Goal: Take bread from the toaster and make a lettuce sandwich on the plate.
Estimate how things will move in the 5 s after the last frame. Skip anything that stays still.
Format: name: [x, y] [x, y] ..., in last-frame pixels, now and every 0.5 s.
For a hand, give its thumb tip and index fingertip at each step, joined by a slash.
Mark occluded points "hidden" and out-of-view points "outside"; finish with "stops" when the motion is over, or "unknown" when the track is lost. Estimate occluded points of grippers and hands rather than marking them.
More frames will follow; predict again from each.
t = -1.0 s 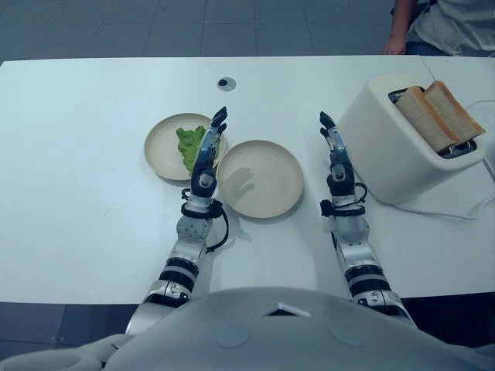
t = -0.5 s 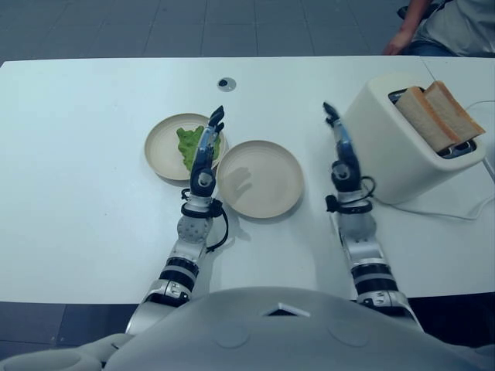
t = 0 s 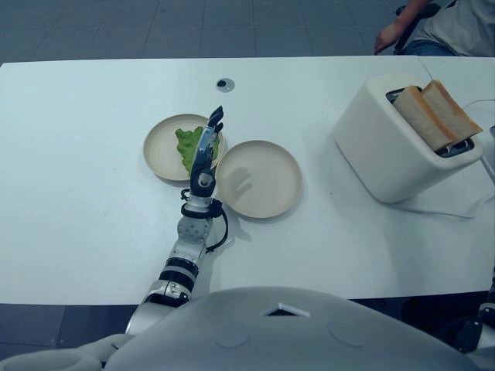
white bread slice: [442, 121] [439, 116] [483, 54] [284, 144] [260, 180] [259, 180] [258, 179] [258, 178] [256, 174] [253, 169] [253, 168]
green lettuce leaf: [197, 150] [196, 151] [196, 151] [197, 150] [202, 147] [211, 140] [252, 160] [275, 179] [274, 176] [265, 169] [256, 161]
beige plate: [259, 179] [258, 179] [258, 179] [259, 180] [259, 182] [259, 182] [259, 180] [258, 179] [258, 175] [256, 170] [255, 169]
left robot hand: [210, 144]/[221, 106] [211, 145]/[222, 107] [212, 148]/[224, 107] [199, 167]/[190, 113] [202, 159]/[190, 127] [208, 153]/[199, 130] [239, 172]/[238, 146] [255, 186]/[257, 150] [258, 181]/[260, 149] [255, 173]/[256, 155] [247, 173]/[247, 147]
right robot hand: [491, 129]/[493, 100] [452, 123]/[475, 115] [493, 91]/[493, 71] [310, 147]/[317, 131] [286, 171]/[287, 146] [303, 160]/[299, 121] [372, 135]/[384, 89] [449, 113]/[485, 57] [429, 119]/[462, 55] [417, 122]/[448, 58] [415, 125]/[444, 79]
human hand: [384, 47]/[375, 53] [386, 47]/[377, 54] [389, 47]/[381, 52] [392, 47]/[383, 51] [394, 47]/[385, 51] [394, 48]/[385, 52] [415, 52]/[404, 58] [450, 56]/[437, 64] outside outside outside

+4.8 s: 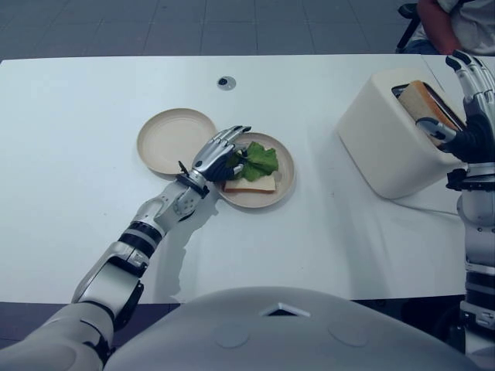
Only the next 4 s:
white bread slice: [251, 169] [257, 167] [257, 167] [258, 166] [257, 160] [256, 157] [255, 158] [261, 153] [271, 137]
white bread slice: [422, 124] [422, 124] [330, 146] [257, 159] [261, 144] [260, 142] [260, 145] [267, 141] [278, 128]
green lettuce leaf: [253, 162] [261, 161] [260, 161] [258, 160] [255, 155] [253, 151] [253, 152] [260, 147] [268, 132]
beige plate: [254, 170] [256, 167] [257, 167] [258, 165] [258, 159] [257, 156] [255, 158] [262, 152] [273, 134]
left robot hand: [243, 166]/[244, 149] [254, 183]/[252, 144] [257, 205]/[268, 151] [261, 224]/[282, 160] [268, 225]/[287, 177] [268, 202]/[281, 171] [252, 191]/[260, 171] [238, 188]/[243, 174] [253, 180]/[256, 168]
right robot hand: [416, 123]/[446, 60] [413, 128]/[441, 107] [332, 139]/[342, 122] [267, 144]/[264, 130] [274, 125]/[275, 112] [296, 103]/[302, 80] [301, 131]/[303, 107] [283, 189]/[277, 175] [276, 186]/[273, 172]

